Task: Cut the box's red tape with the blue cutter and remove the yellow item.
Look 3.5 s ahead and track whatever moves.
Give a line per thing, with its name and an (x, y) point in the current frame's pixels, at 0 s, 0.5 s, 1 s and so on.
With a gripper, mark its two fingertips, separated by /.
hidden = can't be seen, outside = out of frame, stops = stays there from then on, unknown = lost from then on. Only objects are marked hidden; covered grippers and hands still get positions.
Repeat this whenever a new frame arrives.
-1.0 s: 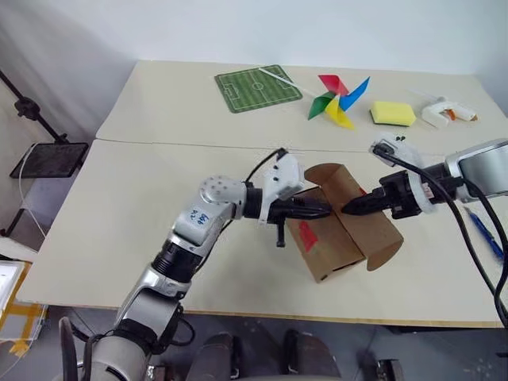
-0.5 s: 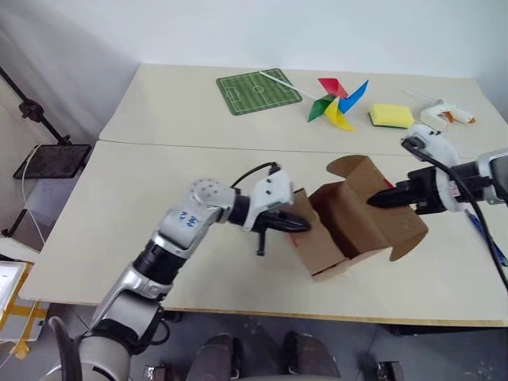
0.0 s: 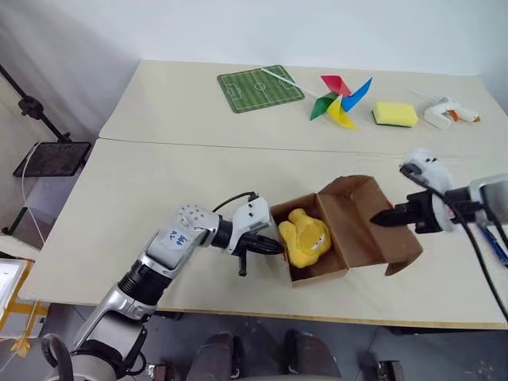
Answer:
brown cardboard box: (342, 232) (344, 229) (344, 229) (344, 229) (344, 229) (344, 226) (348, 214) (350, 204)
yellow plush toy: (305, 239) (302, 233) (302, 233) (303, 233) (305, 233) (295, 228) (224, 210) (167, 192)
left gripper: (284, 251)/(282, 247) (279, 231)/(274, 208) (194, 215)/(181, 194) (238, 225)/(233, 205) (283, 235)/(284, 216) (298, 231)/(303, 217) (226, 209)/(224, 200) (167, 188)/(160, 184)
right gripper: (370, 221)/(373, 218) (376, 222)/(402, 203) (445, 220)/(467, 179) (438, 253)/(462, 210) (430, 287)/(458, 241) (415, 301)/(443, 253) (362, 271)/(380, 222) (319, 248)/(329, 198)

